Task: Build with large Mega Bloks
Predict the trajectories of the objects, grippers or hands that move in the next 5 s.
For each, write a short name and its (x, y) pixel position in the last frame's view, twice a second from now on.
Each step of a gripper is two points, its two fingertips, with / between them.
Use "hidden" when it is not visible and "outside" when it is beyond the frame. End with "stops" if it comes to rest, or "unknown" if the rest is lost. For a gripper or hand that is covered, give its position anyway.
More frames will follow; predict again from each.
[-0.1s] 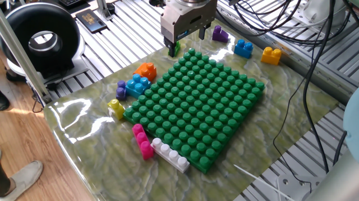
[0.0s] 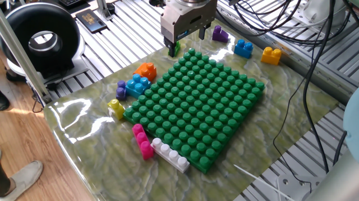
gripper: (174, 55)/(201, 40) (185, 48)/(187, 47) (183, 50)/(185, 49) (182, 50)/(184, 49) (182, 50)/(184, 49) (183, 50)/(185, 49) (184, 52)/(186, 51) stops

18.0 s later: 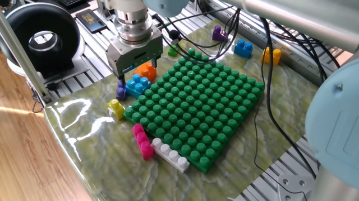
gripper: (139, 75)/(141, 74) (128, 80)/(146, 69) (128, 74)/(145, 64) (129, 70)/(146, 59) (130, 64)/(146, 53) (128, 54)/(142, 43) (129, 52)/(143, 41) (137, 57)/(148, 48) (142, 66)/(153, 60) (140, 77)/(152, 70) (144, 90)/(151, 86)

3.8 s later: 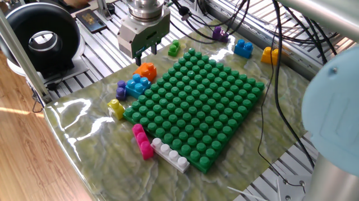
gripper: (141, 62)/(151, 55) (142, 68)/(153, 62) (141, 82)/(149, 78) (145, 91)/(152, 88) (144, 98)/(146, 97) (143, 109)/(146, 108) (144, 110)/(146, 109) (137, 118)/(144, 114) (130, 134)/(144, 127) (134, 131)/(148, 125) (135, 133)/(149, 127)

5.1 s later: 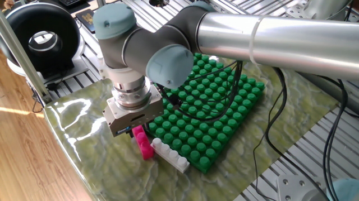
pink three-stud block: (143, 142) (143, 142) (143, 142) (143, 142) (143, 142) (141, 144) (139, 144) (142, 137) (148, 125) (152, 115) (153, 107)
gripper: (135, 135)/(149, 128) (135, 137)/(148, 131) (135, 139)/(149, 133) (136, 142)/(149, 136) (135, 144)/(148, 138) (138, 143)/(145, 140) (139, 142)/(142, 141) (136, 139)/(138, 138) (142, 123)/(144, 121) (153, 111)/(154, 110) (150, 104)/(151, 103)

